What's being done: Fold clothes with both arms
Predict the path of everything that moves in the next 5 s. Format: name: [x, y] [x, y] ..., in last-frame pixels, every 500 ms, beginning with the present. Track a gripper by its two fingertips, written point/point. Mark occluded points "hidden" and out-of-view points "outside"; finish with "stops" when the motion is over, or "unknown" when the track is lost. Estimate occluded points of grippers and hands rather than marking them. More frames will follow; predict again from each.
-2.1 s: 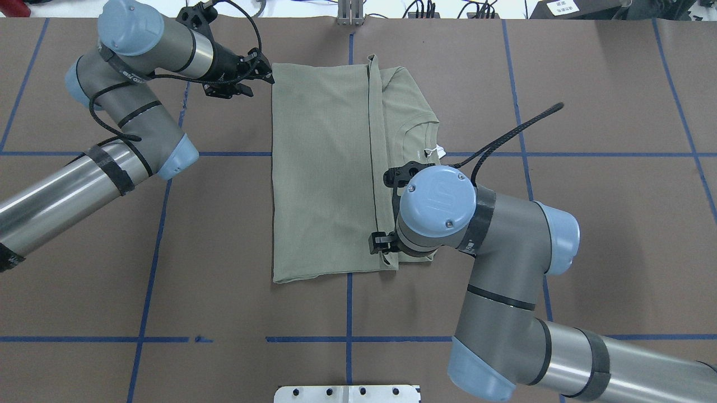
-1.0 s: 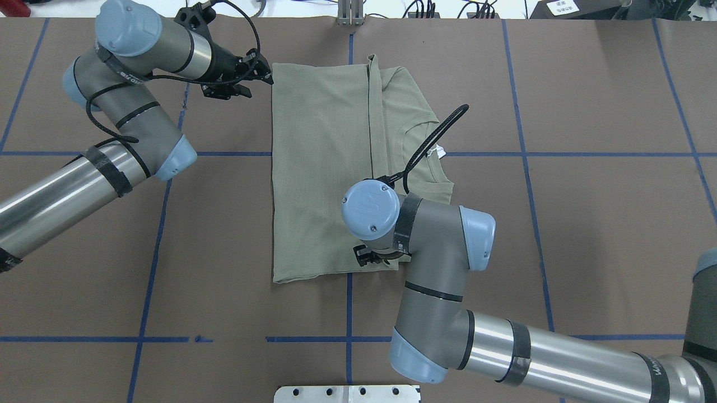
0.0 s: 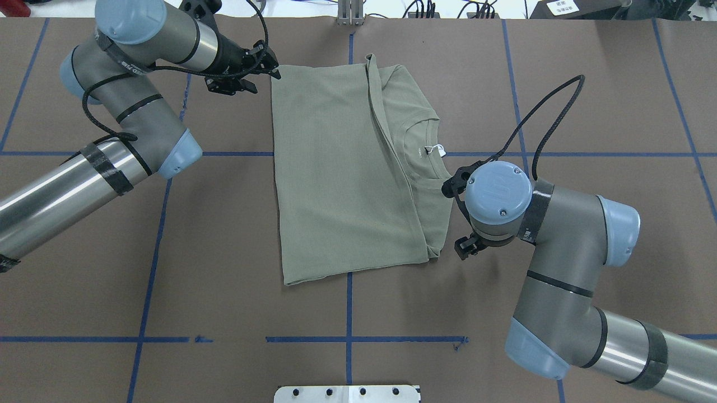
olive green shirt: [357, 169] [363, 166] [368, 163] [373, 160] stops
robot's left gripper: [258, 89]/[279, 76] [258, 89]/[280, 75] [251, 95]/[273, 81] [248, 96]/[271, 82] [249, 96]/[271, 82] [241, 100]/[264, 86] stops
robot's right gripper: [474, 249]/[512, 227] [430, 238]/[472, 226] [387, 185]/[425, 175] [418, 132]/[454, 121] [434, 124]/[476, 118] [435, 161]/[476, 171] [441, 177]/[472, 202] [439, 185]/[467, 213] [440, 201]/[468, 231] [442, 210]/[466, 234] [451, 224]/[454, 227]

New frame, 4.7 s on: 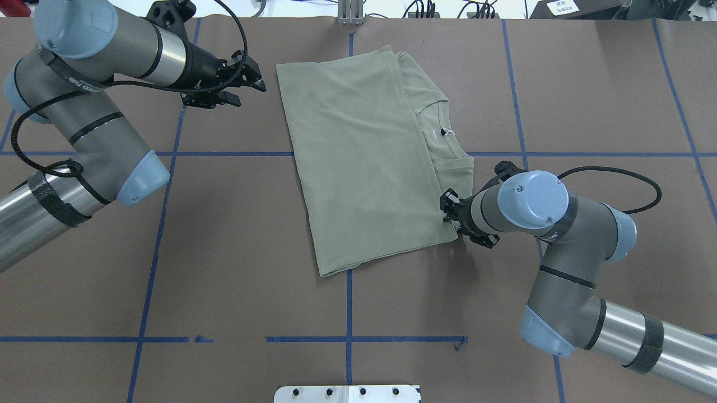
olive green shirt: [374, 160] [375, 164] [384, 193] [387, 210] [388, 215] [388, 215] [388, 215] [390, 215] [392, 234] [393, 250] [392, 234]
robot's left gripper: [241, 101]/[264, 88] [243, 102]/[267, 87] [276, 158]/[299, 140] [284, 251]/[306, 233] [282, 293]/[304, 276] [281, 317]/[304, 300] [284, 315]/[303, 302] [292, 289]/[293, 288] [299, 329]/[300, 328] [310, 374]/[311, 373] [315, 349]/[316, 348]
robot's right gripper: [446, 216]/[460, 230] [450, 231]/[452, 233] [441, 280]/[443, 282] [434, 311]/[436, 313] [434, 312]/[437, 314] [434, 312]/[437, 315] [435, 312]/[437, 314] [436, 313]/[438, 315] [438, 325]/[441, 327] [452, 334]/[455, 336] [462, 299]/[464, 302]

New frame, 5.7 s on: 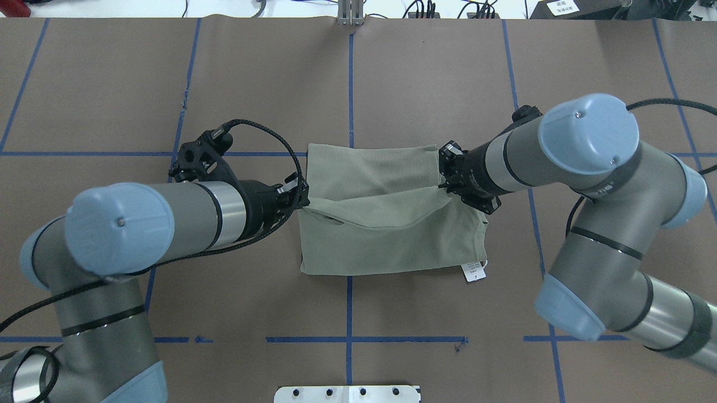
olive green shirt: [391, 210] [390, 208] [389, 196] stops
robot's left gripper: [305, 199]/[306, 199] [305, 159]/[306, 159] [290, 128]/[303, 120] [267, 105]/[289, 96] [165, 93]/[188, 93] [16, 113]/[42, 120] outside outside outside outside outside
robot's right gripper: [444, 186]/[446, 188] [439, 158]/[441, 160] [434, 126]/[443, 134] [464, 82]/[500, 99] [538, 80]/[577, 89] [643, 96]/[683, 97] outside outside stops

